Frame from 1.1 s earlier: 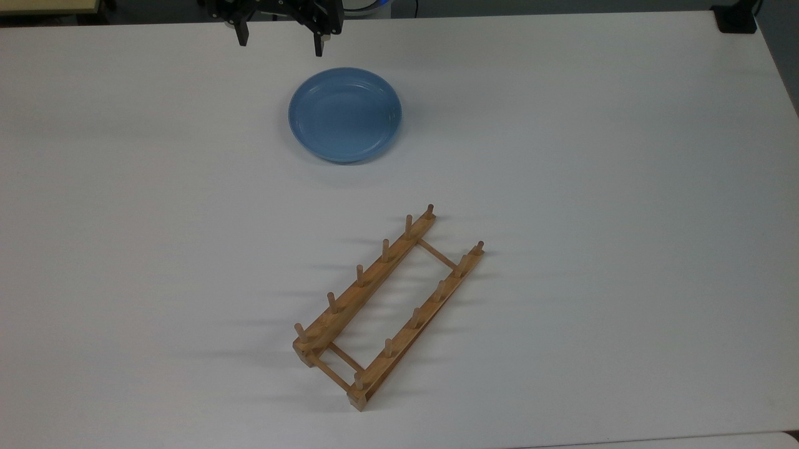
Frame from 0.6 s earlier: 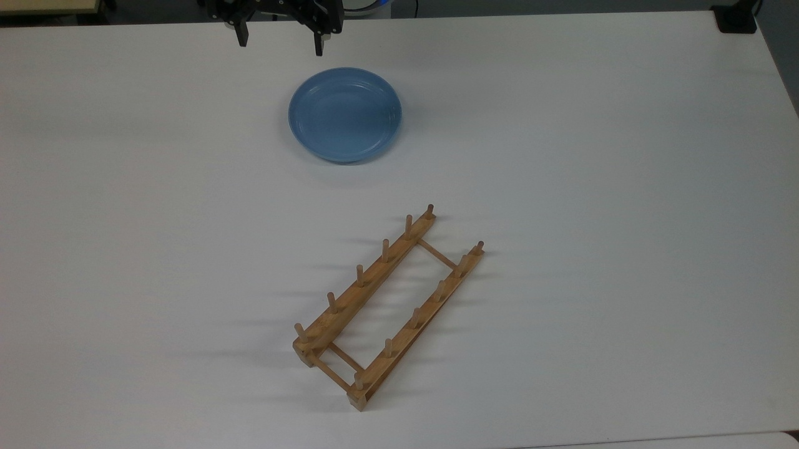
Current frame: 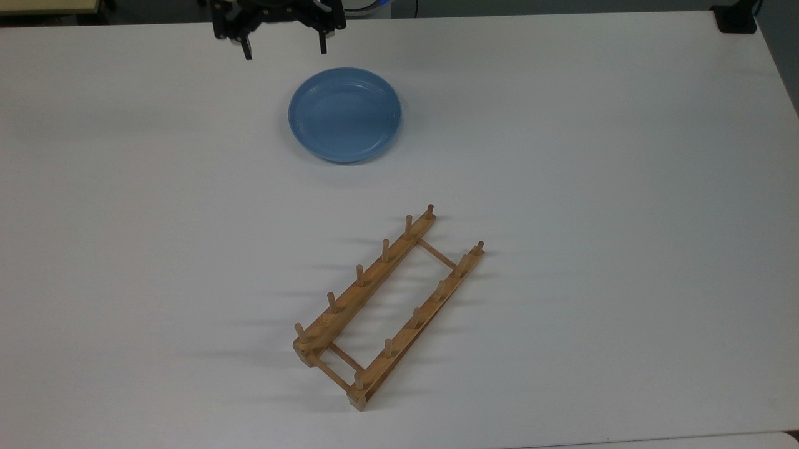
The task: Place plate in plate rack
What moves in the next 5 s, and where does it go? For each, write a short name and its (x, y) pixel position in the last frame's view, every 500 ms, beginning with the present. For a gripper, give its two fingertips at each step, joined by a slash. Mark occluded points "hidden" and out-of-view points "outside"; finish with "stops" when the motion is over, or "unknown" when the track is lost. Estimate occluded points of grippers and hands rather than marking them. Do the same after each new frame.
blue plate: (345, 115) (345, 115) (345, 115) (345, 115) (342, 112) (339, 110) (350, 112) (370, 149) (377, 216) (383, 258) (391, 271)
black two-finger gripper: (248, 59)/(325, 52) (264, 107)/(323, 80) (260, 136)/(312, 108) (275, 141)/(311, 120) (288, 134)/(300, 127) (283, 132)/(290, 128) (282, 124)/(290, 121) (291, 137)/(299, 137) (295, 177)/(305, 180) (306, 210)/(316, 212) (319, 223)/(330, 224)

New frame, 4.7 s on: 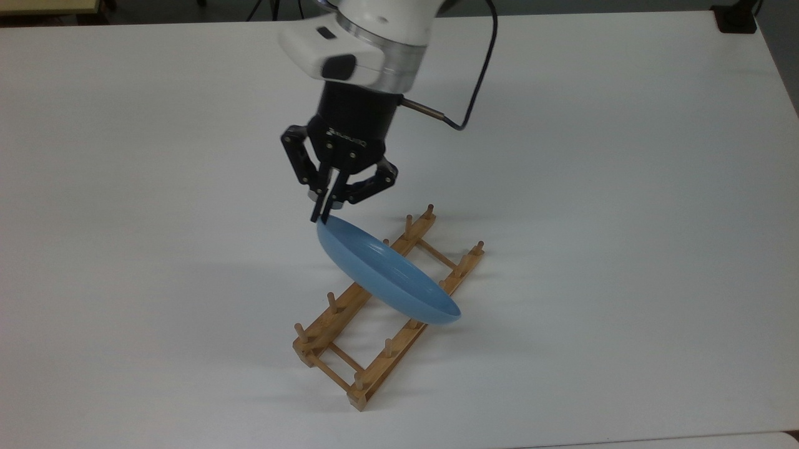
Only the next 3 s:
black two-finger gripper: (313, 221)/(323, 222) (323, 225)/(334, 225) (317, 221)/(346, 227) (305, 208)/(364, 232) (310, 195)/(385, 228) (308, 142)/(385, 165) (266, 80)/(343, 87)

